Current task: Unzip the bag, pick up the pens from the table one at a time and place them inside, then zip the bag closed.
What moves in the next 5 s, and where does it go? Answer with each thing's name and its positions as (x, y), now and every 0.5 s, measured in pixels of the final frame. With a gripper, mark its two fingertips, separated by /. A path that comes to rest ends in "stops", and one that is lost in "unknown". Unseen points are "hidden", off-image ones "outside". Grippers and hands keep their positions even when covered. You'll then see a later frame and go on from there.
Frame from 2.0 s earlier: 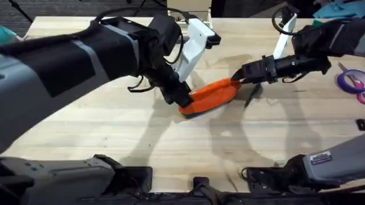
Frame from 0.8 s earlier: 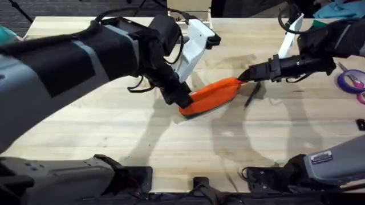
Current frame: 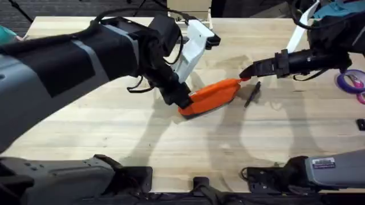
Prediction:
robot's left gripper: (190, 102)/(190, 103) (190, 102)/(190, 103) (190, 102)/(190, 103) (190, 102)/(190, 103) (190, 102)/(190, 103) (186, 102)/(186, 102) (187, 102)/(187, 102) (188, 103)/(188, 103) (188, 102)/(188, 102) (185, 91)/(198, 110) (188, 76)/(202, 97)
robot's right gripper: (241, 73)/(241, 73) (230, 80)/(230, 80) (215, 85)/(215, 85) (199, 87)/(199, 87) (187, 91)/(187, 91) (181, 91)/(181, 91) (183, 85)/(184, 85) (189, 80)/(210, 77) (219, 71)/(241, 68) (235, 72)/(259, 68) (246, 70)/(269, 50)

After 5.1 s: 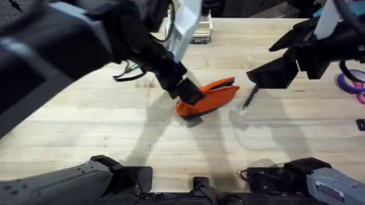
robot's left gripper: (184, 73)/(200, 94) (172, 69)/(190, 89) stops
robot's right gripper: (247, 70)/(269, 48) (250, 56)/(268, 18) (252, 55)/(266, 12) (254, 59)/(261, 31) (246, 63)/(246, 63) (229, 79)/(229, 79) (222, 86)/(222, 86) (219, 85)/(219, 85) (210, 90)/(210, 90) (210, 94)/(208, 88) (213, 103)/(204, 80)

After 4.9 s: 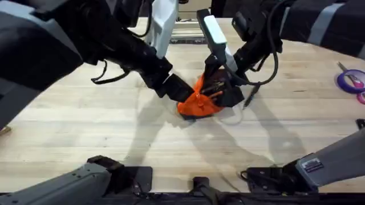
robot's right gripper: (213, 103)/(204, 80) (214, 104)/(205, 82) (224, 101)/(216, 73) (247, 82)/(257, 53) (281, 65)/(319, 52) (276, 63)/(313, 61) (278, 53)/(311, 69) (290, 50)/(321, 72) (267, 77)/(292, 94) (256, 81)/(280, 96) (247, 88)/(267, 99)

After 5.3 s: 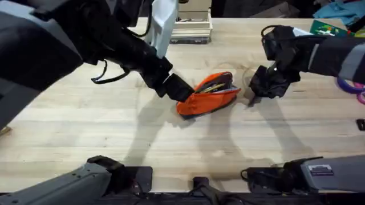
black pen: (255, 97) (255, 97) (257, 82) (261, 71) (251, 67) (242, 73) (234, 78) (230, 77) (224, 78) (217, 86) (216, 88)
robot's right gripper: (258, 92)/(259, 93) (259, 92)/(259, 92) (261, 76)/(261, 76) (268, 61)/(268, 61) (259, 59)/(259, 59) (249, 69)/(249, 69) (245, 69)/(245, 69) (237, 69)/(237, 69) (236, 71)/(236, 71) (226, 80)/(226, 80) (216, 87)/(216, 87)

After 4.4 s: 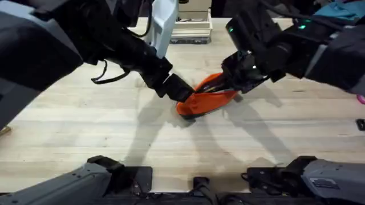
robot's left gripper: (172, 68)/(190, 89) (172, 69)/(190, 89) (172, 69)/(190, 89) (172, 69)/(190, 89) (170, 67)/(188, 87) (143, 47)/(167, 61) (130, 37)/(155, 51) (127, 37)/(150, 48) (135, 51)/(155, 61) (139, 53)/(157, 61) (143, 59)/(158, 66)
robot's right gripper: (229, 78)/(229, 78) (217, 86)/(217, 86) (213, 87)/(217, 94) (207, 77)/(220, 99) (206, 69)/(227, 89) (210, 59)/(237, 74) (210, 60)/(240, 70) stops

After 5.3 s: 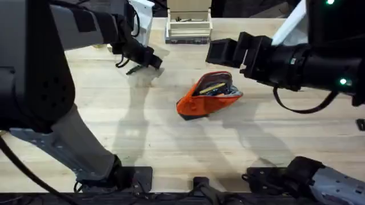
green pen: (140, 67) (144, 71) (137, 66) (141, 60) (169, 62) (187, 68) (202, 75) (218, 82) (218, 85) (215, 87) (212, 89)
robot's left gripper: (148, 61)/(157, 65) (153, 62)/(153, 62) (148, 61)/(148, 61) (153, 45)/(153, 45) (186, 48)/(186, 48) (213, 53)/(213, 53) (241, 57)/(241, 57) (241, 71)/(241, 71) (221, 88)/(221, 88) (211, 79)/(229, 97) (214, 64)/(234, 85)
robot's right gripper: (213, 58)/(242, 68) (213, 58)/(242, 68) (213, 57)/(242, 68) (223, 51)/(252, 62) (240, 57)/(270, 65) (279, 88)/(306, 89) (274, 105)/(299, 95) (272, 116)/(298, 102) (272, 115)/(299, 101) (273, 113)/(301, 100) (273, 113)/(301, 99)

